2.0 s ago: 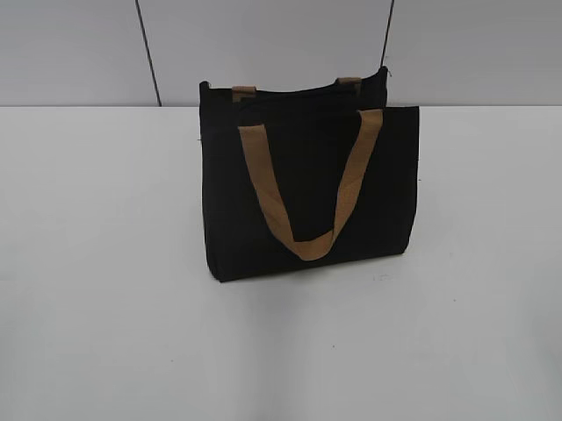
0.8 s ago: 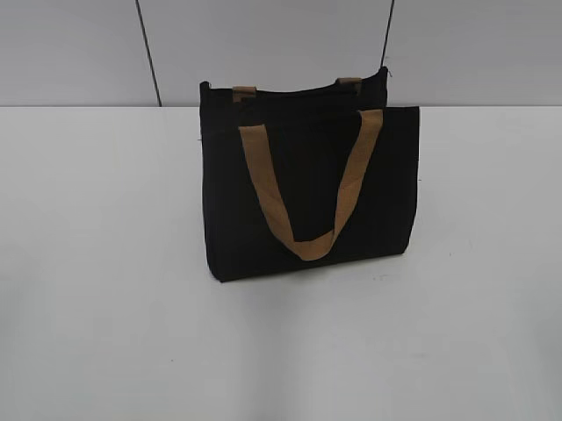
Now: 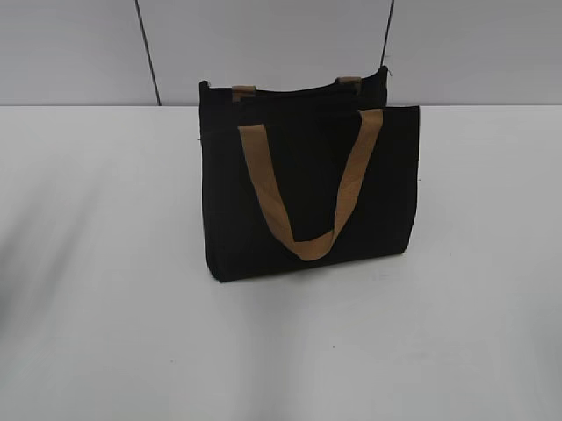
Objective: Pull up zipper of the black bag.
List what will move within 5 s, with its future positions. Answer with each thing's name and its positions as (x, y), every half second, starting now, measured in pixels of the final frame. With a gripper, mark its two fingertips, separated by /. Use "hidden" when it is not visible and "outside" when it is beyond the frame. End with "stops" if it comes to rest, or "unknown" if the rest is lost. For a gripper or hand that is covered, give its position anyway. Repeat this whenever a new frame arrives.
robot's left gripper: outside (121, 156)/(149, 179) (192, 177)/(210, 202) (220, 186)/(233, 208) (227, 195)/(229, 198) (208, 136)/(209, 137) (190, 67)/(191, 68) (178, 37)/(179, 38) stops
robot's right gripper: outside outside outside outside outside outside outside outside outside outside (364, 156)/(396, 132)

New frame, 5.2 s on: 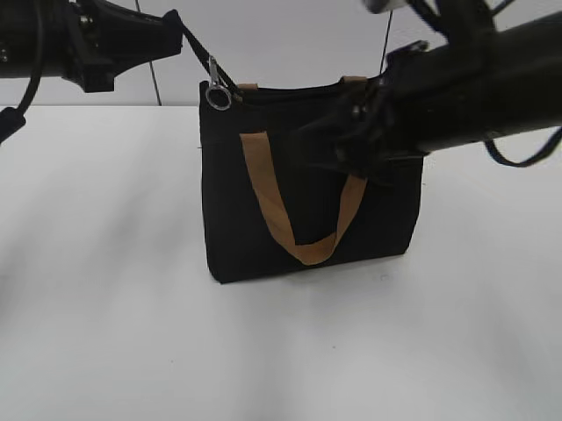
robot's right gripper: (289, 145)/(321, 125) (221, 130)/(252, 114) (202, 121)/(233, 103) (190, 112)/(215, 97) (199, 106)/(207, 102) (225, 108)/(225, 108) (234, 100)/(234, 100) (231, 109)/(237, 106) (227, 119)/(241, 111) (203, 121)/(219, 111) (202, 114)/(219, 104)

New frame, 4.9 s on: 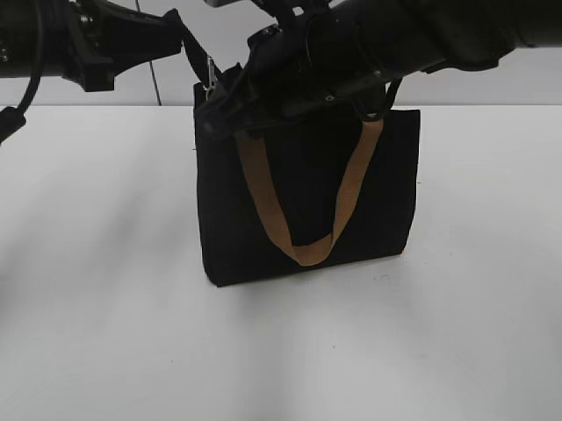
black tote bag with brown handles: (305, 181) (305, 181) (305, 181) (305, 181) (305, 180) (302, 179) (302, 177) (294, 178) stops
robot's left gripper: (180, 37)/(181, 38) (180, 37)/(181, 38) (180, 37)/(181, 38) (180, 36)/(181, 37) (175, 27)/(176, 29) (164, 14)/(165, 15) (160, 14)/(161, 15) (145, 2)/(146, 4) stops
robot's right gripper: (201, 119)/(217, 109) (206, 107)/(219, 100) (210, 105)/(215, 103) (222, 109)/(222, 109) (263, 94)/(263, 94) (290, 101)/(290, 101) (323, 98)/(323, 98) (363, 92)/(363, 92) (378, 88)/(378, 88) (380, 87)/(380, 87) (385, 81)/(385, 81)

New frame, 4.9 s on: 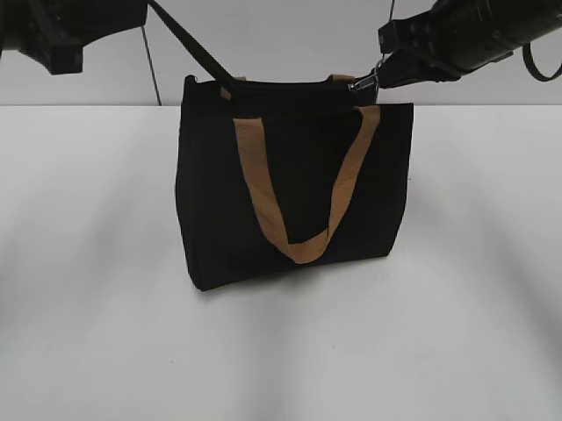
black tote bag with brown handles: (292, 178) (286, 186) (280, 192) stops
robot's left gripper: (143, 5)/(145, 7) (141, 5)/(143, 7) outside/(92, 6) outside/(24, 121) outside/(27, 141) outside outside outside outside outside outside
robot's right gripper: (385, 81)/(385, 81) (380, 81)/(391, 81) (372, 71)/(411, 68) (389, 76)/(430, 70) (545, 139)/outside outside outside outside stops

